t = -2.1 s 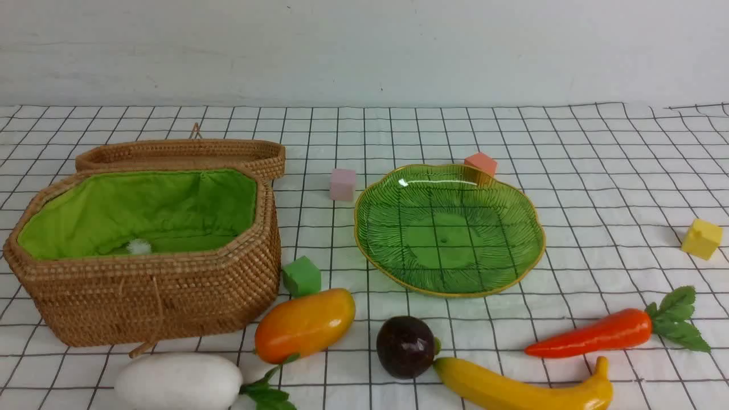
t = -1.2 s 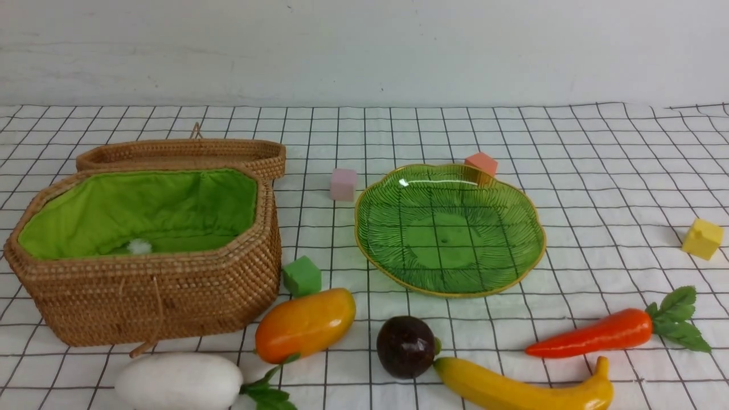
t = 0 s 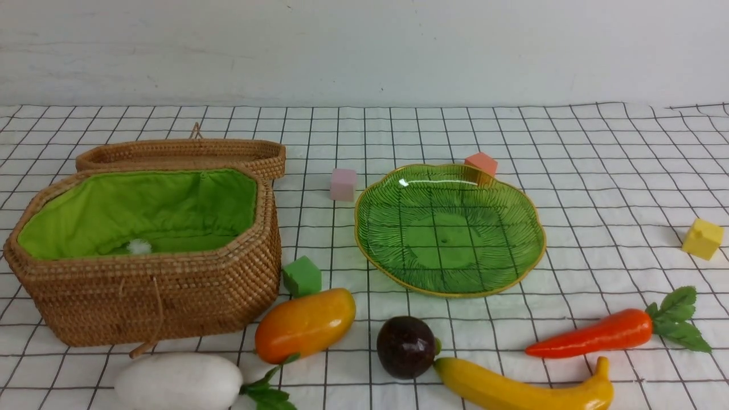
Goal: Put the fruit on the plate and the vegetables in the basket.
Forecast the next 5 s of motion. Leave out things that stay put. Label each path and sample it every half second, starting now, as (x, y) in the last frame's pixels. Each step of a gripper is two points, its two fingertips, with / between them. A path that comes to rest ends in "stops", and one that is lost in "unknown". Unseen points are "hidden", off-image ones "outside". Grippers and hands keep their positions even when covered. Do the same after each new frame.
white radish with leaves: (191, 383) (191, 383) (186, 390) (177, 375) (159, 279) (155, 190) (179, 209) (183, 213) stops
robot's left gripper: outside (101, 396)/(139, 362) outside/(190, 350) (142, 397)/(183, 347) (93, 239)/(118, 177) (116, 204)/(139, 150) (97, 205)/(132, 154) (220, 225)/(269, 248) (295, 269)/(329, 305) (304, 298)/(337, 330) (309, 308)/(326, 327)

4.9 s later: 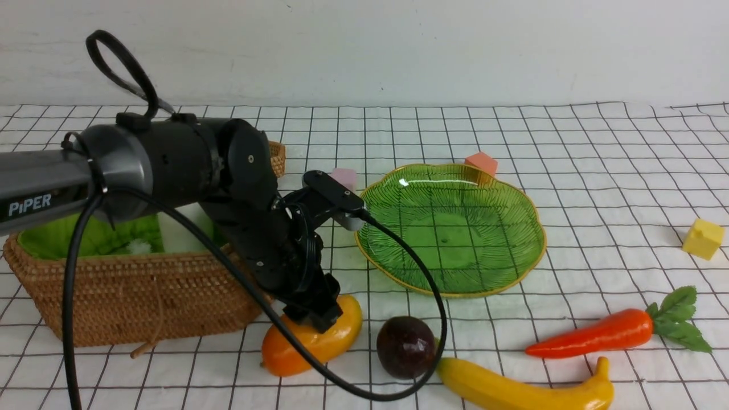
orange mango: (312, 335) (313, 335) (310, 335) (306, 336) (389, 225) (423, 224) (463, 216) (488, 209) stops
dark purple mangosteen: (407, 347) (407, 347) (407, 347) (407, 347) (407, 347) (407, 347) (407, 347) (407, 342) (408, 316) (413, 205) (405, 217)
robot's left gripper: (306, 306)/(329, 330) (295, 264)/(324, 296) (300, 298)/(333, 347) (295, 317)/(321, 360) (377, 196)/(419, 224) (401, 227)/(445, 241) (364, 220)/(417, 240) (370, 315)/(424, 331) (381, 346)/(429, 357) (396, 163)/(445, 165) (389, 216)/(433, 216)

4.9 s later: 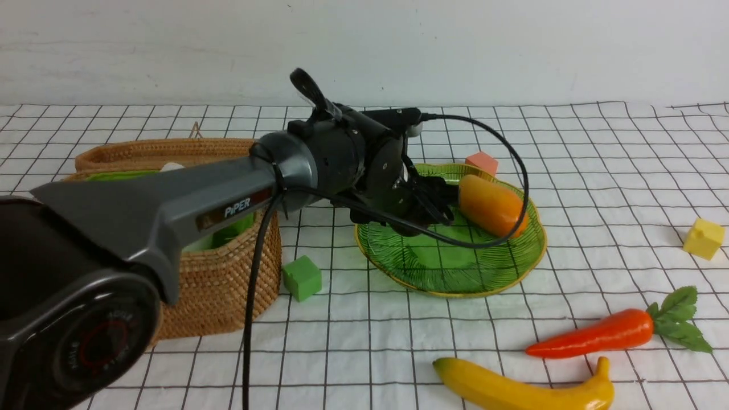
dark purple mangosteen: (408, 214) (394, 228) (396, 212) stops
robot's left gripper: (390, 214)/(434, 214) (369, 188)/(425, 191) outside outside (9, 360)/(9, 360) (26, 275)/(26, 275) (3, 404)/(3, 404) outside outside stops

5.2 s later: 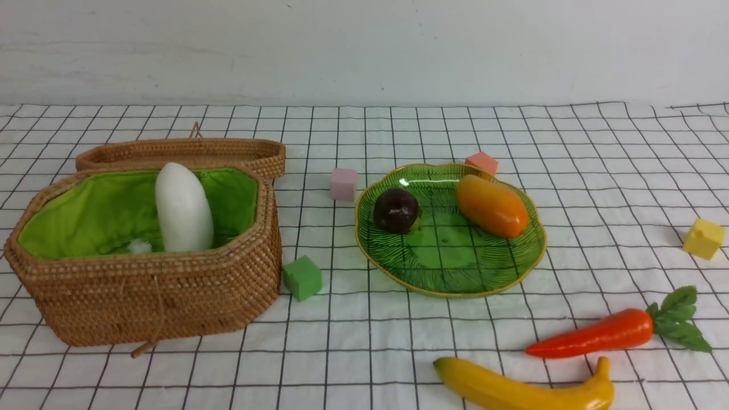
green gourd: hidden hidden hidden hidden (221, 137) (219, 193) (224, 226) stops
yellow banana: (524, 389) (524, 389) (524, 389) (524, 389) (524, 389) (524, 389) (524, 389) (525, 389) (527, 388) (458, 203) (450, 235)
robot's right gripper: outside outside outside (612, 398)/(628, 358) (212, 148)/(247, 123) (170, 164)/(219, 136) (381, 117)/(415, 78) (530, 380)/(545, 335) outside/(528, 399) (425, 191)/(448, 196) (426, 196)/(455, 209)

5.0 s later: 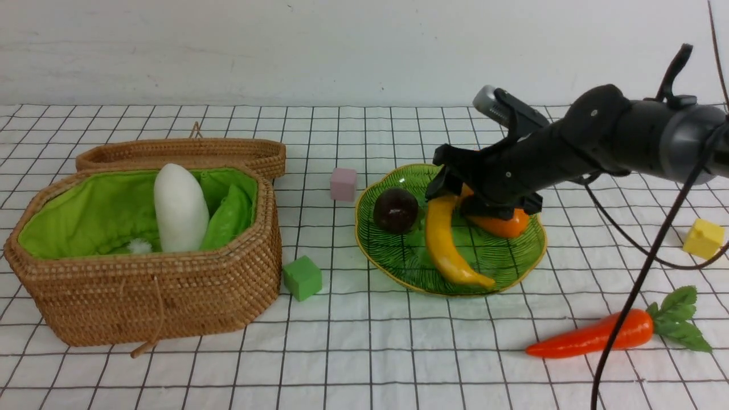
orange carrot with leaves: (620, 329) (620, 329) (574, 284) (459, 172) (344, 59) (109, 139) (99, 219) (77, 219) stops
robot's right gripper: (426, 192)/(458, 207) (568, 169)/(618, 200) (593, 310)/(633, 354) (594, 271)/(622, 293) (319, 21)/(353, 27) (63, 141)/(96, 127) (75, 181)/(118, 135) outside (514, 144)/(514, 144) (668, 89)/(669, 88) outside

